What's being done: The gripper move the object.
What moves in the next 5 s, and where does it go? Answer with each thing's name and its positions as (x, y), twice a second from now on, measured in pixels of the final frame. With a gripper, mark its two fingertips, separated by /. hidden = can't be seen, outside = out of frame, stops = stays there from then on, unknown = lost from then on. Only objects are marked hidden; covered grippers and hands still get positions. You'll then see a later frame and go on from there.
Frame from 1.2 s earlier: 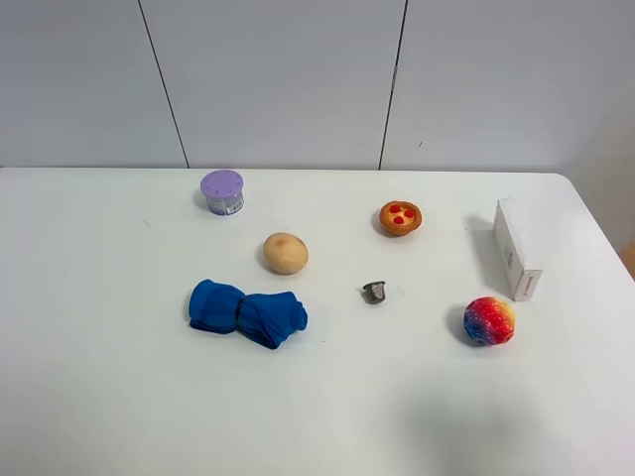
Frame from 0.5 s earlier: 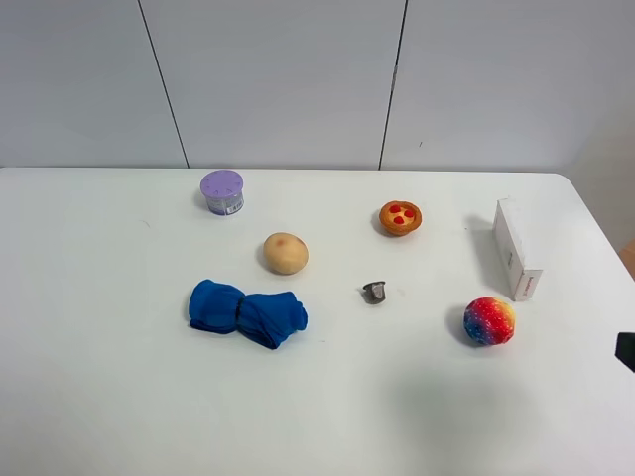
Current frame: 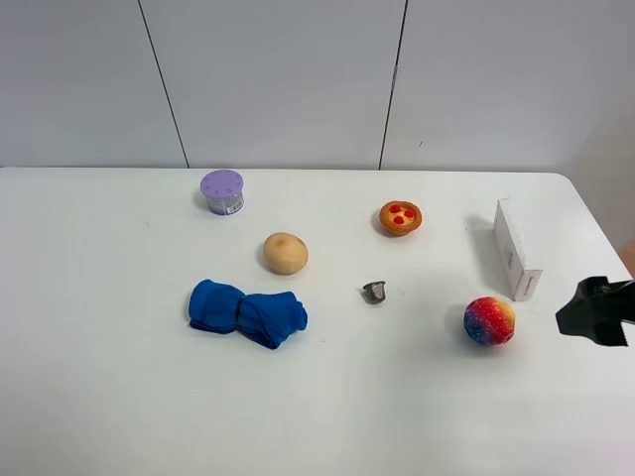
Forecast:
rainbow-colored ball: (489, 321) (489, 321) (489, 321) (489, 321) (486, 322) (464, 259) (402, 199) (349, 214) (332, 229) stops
black robot gripper: (562, 331)/(560, 311) (509, 327)/(507, 307) (488, 333)/(493, 302) (461, 341)/(467, 309) (459, 340)/(465, 308) (445, 275)/(449, 245) (385, 216)/(389, 188) (333, 230)/(336, 202) (318, 246)/(318, 220) (313, 246)/(309, 220) (299, 164)/(300, 132)

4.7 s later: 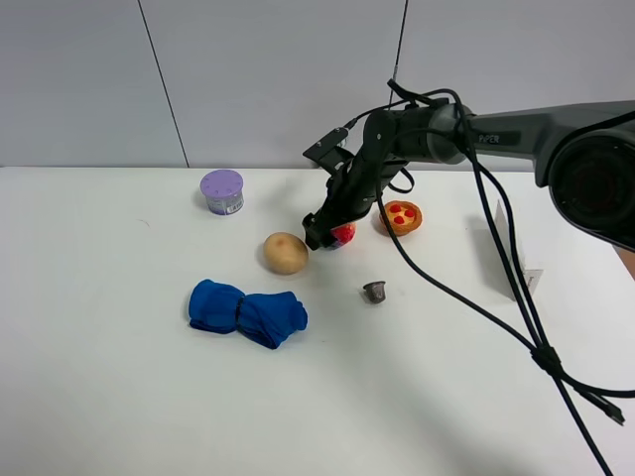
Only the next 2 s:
black robot gripper: (312, 247)/(308, 220) (292, 117)/(296, 83) outside outside outside

